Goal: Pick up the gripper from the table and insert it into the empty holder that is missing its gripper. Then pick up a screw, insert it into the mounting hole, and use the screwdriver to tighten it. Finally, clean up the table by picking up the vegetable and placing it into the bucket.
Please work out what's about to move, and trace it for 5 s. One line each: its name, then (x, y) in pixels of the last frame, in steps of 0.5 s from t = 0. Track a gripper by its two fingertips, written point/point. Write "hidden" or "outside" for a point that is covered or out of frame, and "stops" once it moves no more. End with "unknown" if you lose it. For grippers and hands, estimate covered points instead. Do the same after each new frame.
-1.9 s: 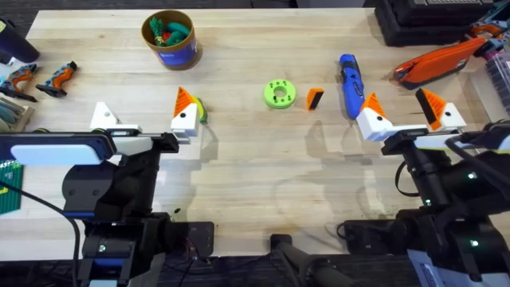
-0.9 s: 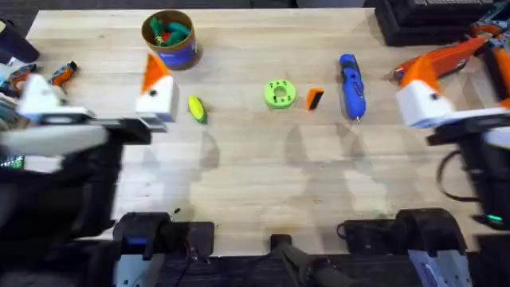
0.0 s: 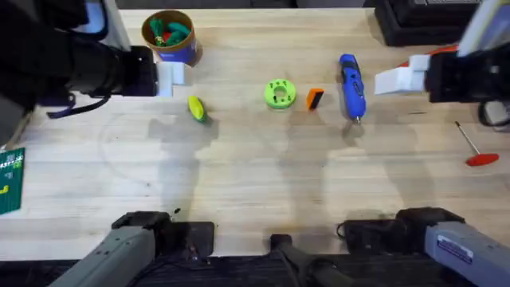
yellow and green toy corn: (198, 109) (198, 109) (198, 109) (196, 109) (190, 111) (184, 113) stops
left gripper: (89, 84)/(185, 80) (112, 92)/(188, 86) (133, 97)/(203, 88) (153, 111)/(208, 101) (168, 113)/(201, 109) (173, 111)/(195, 113) (155, 67)/(178, 69) (130, 54)/(166, 52) (106, 69)/(173, 59) (86, 91)/(178, 77) (70, 82)/(174, 64)
right gripper: (388, 89)/(448, 94) (367, 98)/(415, 97) (364, 99)/(410, 98) stops

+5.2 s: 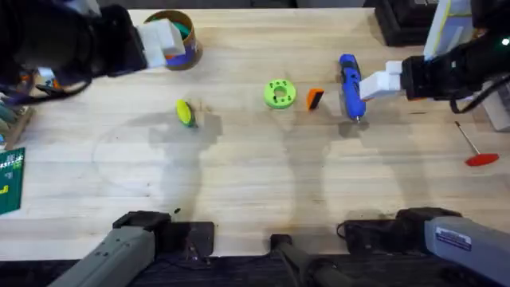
left gripper: (64, 78)/(172, 58) (64, 76)/(174, 57) (100, 87)/(182, 67) (127, 85)/(206, 83) (170, 97)/(239, 118) (202, 111)/(259, 151) (209, 113)/(263, 164) (210, 114)/(262, 168) stops

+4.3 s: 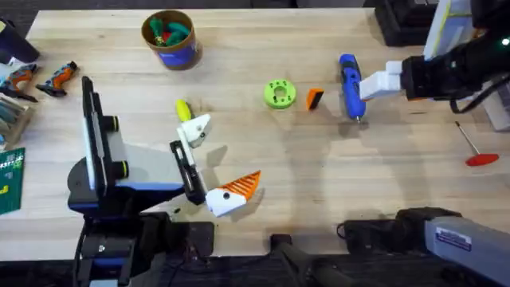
right gripper: (364, 100)/(410, 99) (364, 100)/(410, 99) (364, 100)/(410, 99) (362, 98)/(410, 97) (345, 88)/(397, 86) (324, 77)/(374, 75) (311, 82)/(357, 79) (306, 90)/(347, 87) (304, 95)/(339, 92) (302, 100)/(331, 97) (312, 98)/(320, 98)

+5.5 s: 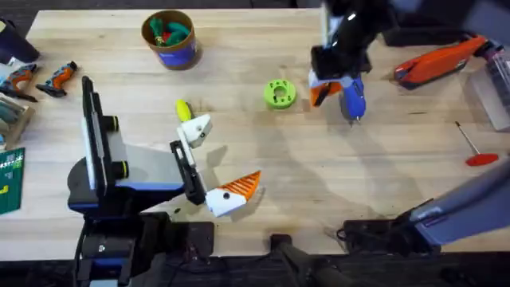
orange gripper finger with black pad: (320, 94) (328, 52) (293, 50) (265, 38) (264, 62) (261, 92) (247, 126) (245, 130) (237, 128) (233, 129) (229, 131)
right gripper: (317, 94)/(326, 94) (325, 48)/(335, 57) (291, 46)/(302, 58) (267, 34)/(277, 49) (268, 61)/(275, 75) (264, 88)/(272, 102) (255, 119)/(262, 131) (253, 121)/(261, 135) (245, 119)/(253, 133) (241, 121)/(250, 135) (237, 123)/(246, 137)

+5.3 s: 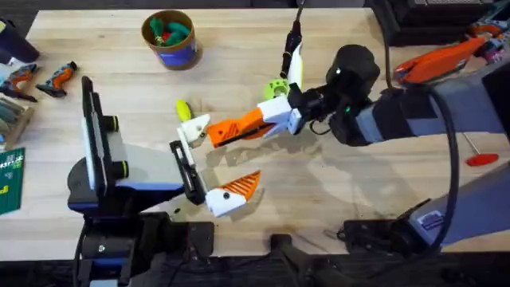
orange gripper finger with black pad: (227, 132) (224, 133) (220, 134) (217, 133) (212, 130) stops
left gripper: (210, 115)/(261, 170) (210, 115)/(261, 170) (210, 115)/(261, 170) (209, 114)/(261, 170) (208, 114)/(260, 169) (207, 113)/(259, 168) (222, 120)/(259, 169) (238, 127)/(260, 170) stops
right gripper: (235, 124)/(244, 138) (232, 125)/(241, 139) (229, 126)/(239, 139) (225, 124)/(234, 138) (218, 121)/(228, 135) (213, 120)/(223, 134) (210, 118)/(222, 136) (212, 111)/(227, 132) (237, 89)/(257, 105) (263, 68)/(287, 78) (268, 75)/(293, 78)

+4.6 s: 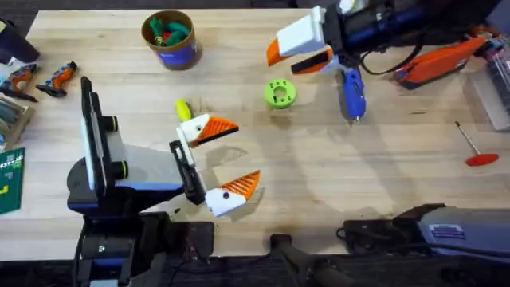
small black screw: (275, 99) (275, 99) (275, 99) (275, 99) (275, 99) (275, 99) (275, 99) (275, 99) (275, 99) (281, 83) (282, 60)
right gripper: (269, 64)/(293, 73) (268, 77)/(293, 79) (267, 91)/(293, 85) (266, 102)/(292, 90) (266, 102)/(287, 93) (267, 101)/(285, 93) (268, 104)/(283, 97) (270, 103)/(281, 98) (272, 101)/(278, 99) (279, 83)/(284, 81) (281, 58)/(287, 57)

